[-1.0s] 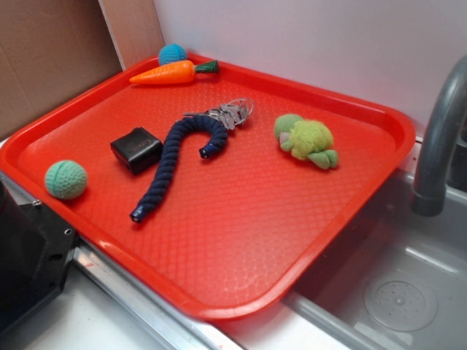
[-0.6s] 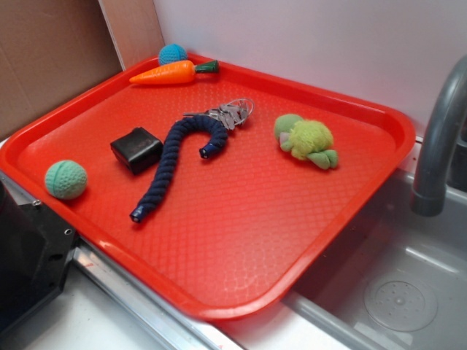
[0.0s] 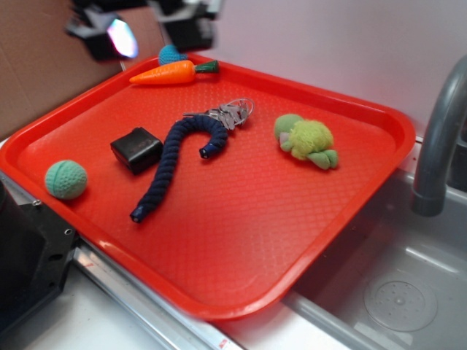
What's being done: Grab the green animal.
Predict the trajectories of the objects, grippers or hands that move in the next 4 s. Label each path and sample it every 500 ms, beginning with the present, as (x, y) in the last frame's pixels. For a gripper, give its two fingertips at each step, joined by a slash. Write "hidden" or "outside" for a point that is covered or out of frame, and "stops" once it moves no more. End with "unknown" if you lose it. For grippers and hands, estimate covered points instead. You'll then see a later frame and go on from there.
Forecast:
green plush turtle: (306, 140) (306, 140) (306, 140) (306, 140) (306, 140) (301, 140) (279, 136) (193, 22) hidden
robot's right gripper: (135, 60)/(196, 48) (242, 104)/(299, 73) (276, 138)/(330, 114) (283, 143)/(334, 121) (284, 149)/(335, 127) (284, 162)/(325, 146) (256, 139)/(292, 129) (174, 17)/(208, 6) outside

